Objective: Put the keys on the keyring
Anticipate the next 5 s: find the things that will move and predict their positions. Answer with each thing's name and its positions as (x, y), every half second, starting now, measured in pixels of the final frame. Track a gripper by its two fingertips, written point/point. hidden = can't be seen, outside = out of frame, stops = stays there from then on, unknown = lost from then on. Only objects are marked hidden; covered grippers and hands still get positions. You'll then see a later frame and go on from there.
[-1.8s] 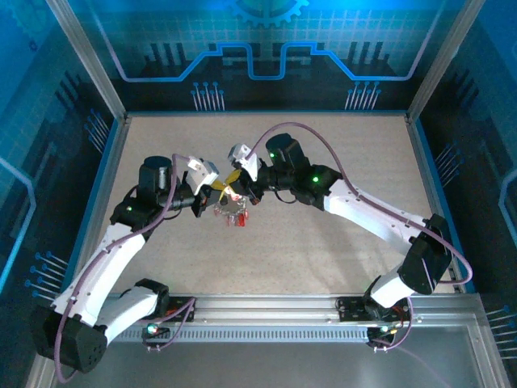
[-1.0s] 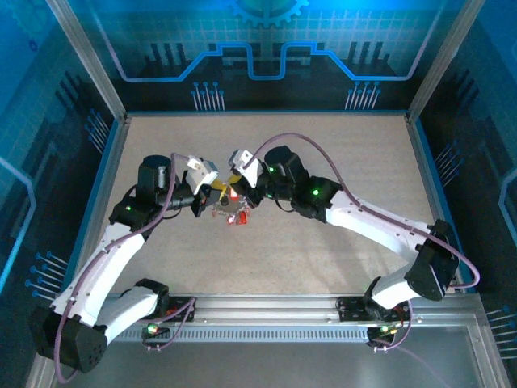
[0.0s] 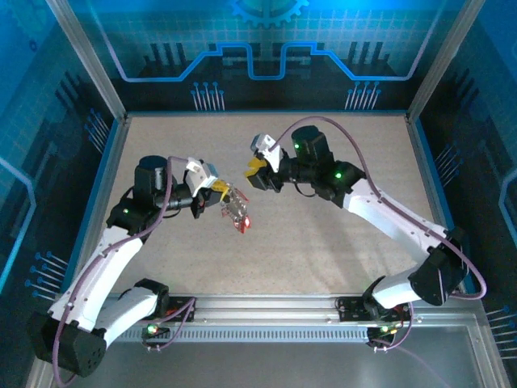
metal ring plate with tagged keys: (235, 207) (239, 213) (241, 217) (241, 217) (242, 221) (243, 224) (244, 223) (242, 221) (242, 221) (241, 221) (246, 216)
robot's left gripper: (227, 190)/(227, 190) (235, 202)/(235, 202) (237, 203)/(237, 203) (238, 203)/(238, 203) (232, 197)/(235, 208) (235, 201)/(237, 207) (238, 203)/(239, 209) (239, 205)/(240, 212) (238, 209)/(238, 209) (238, 208)/(238, 209) (242, 204)/(242, 204)
robot's right gripper: (245, 175)/(249, 167) (245, 197)/(244, 186) (245, 203)/(244, 195) (242, 203)/(241, 202) (244, 207)/(244, 207) (243, 208)/(243, 208) (243, 208)/(243, 208) (242, 208)/(242, 208) (242, 206)/(242, 206) (248, 205)/(247, 197) (252, 208)/(251, 202)

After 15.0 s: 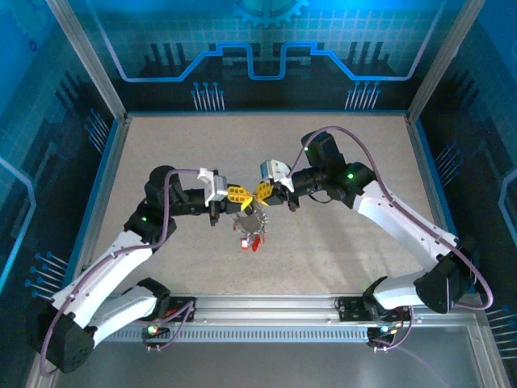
metal ring plate with tagged keys: (250, 221) (247, 217) (252, 220) (243, 222) (246, 211) (255, 197) (266, 187) (253, 183) (244, 186) (236, 189) (244, 178)
robot's left gripper: (252, 198)/(252, 199) (245, 204)/(245, 205) (244, 206)/(244, 207) (244, 206)/(244, 207) (239, 193)/(245, 213) (205, 172)/(227, 194) (159, 175)/(189, 173) (150, 186)/(176, 175) (140, 189)/(165, 175) (145, 191)/(170, 178) (152, 191)/(176, 178)
robot's right gripper: (255, 197)/(255, 197) (255, 198)/(255, 198) (249, 199)/(249, 199) (249, 195)/(249, 195) (252, 192)/(252, 192) (264, 175)/(264, 175) (275, 158)/(275, 158) (256, 163)/(256, 163) (224, 161)/(224, 161) (228, 167)/(228, 167) (255, 155)/(255, 155)

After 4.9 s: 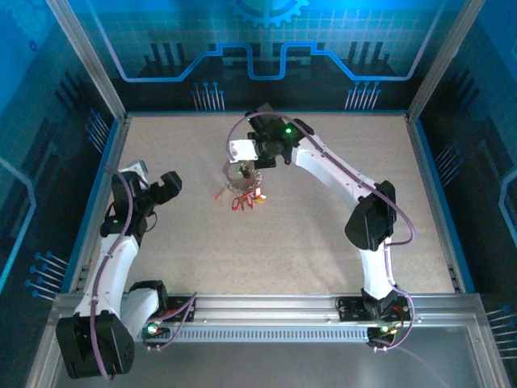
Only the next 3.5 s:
metal ring plate with tagged keys: (242, 178) (253, 178) (261, 178) (265, 178) stops
robot's left gripper: (151, 191)/(175, 179) (154, 189)/(177, 176) (155, 188)/(177, 175) (156, 194)/(178, 180) (164, 195)/(190, 189) (168, 189)/(196, 190) (170, 182)/(197, 181) (169, 181)/(196, 180)
robot's right gripper: (251, 155)/(251, 155) (276, 156)/(276, 156) (301, 173)/(302, 171) (311, 179)/(313, 172) (317, 177)/(344, 162) (335, 191)/(363, 188) (338, 178)/(366, 177) (338, 179)/(366, 178)

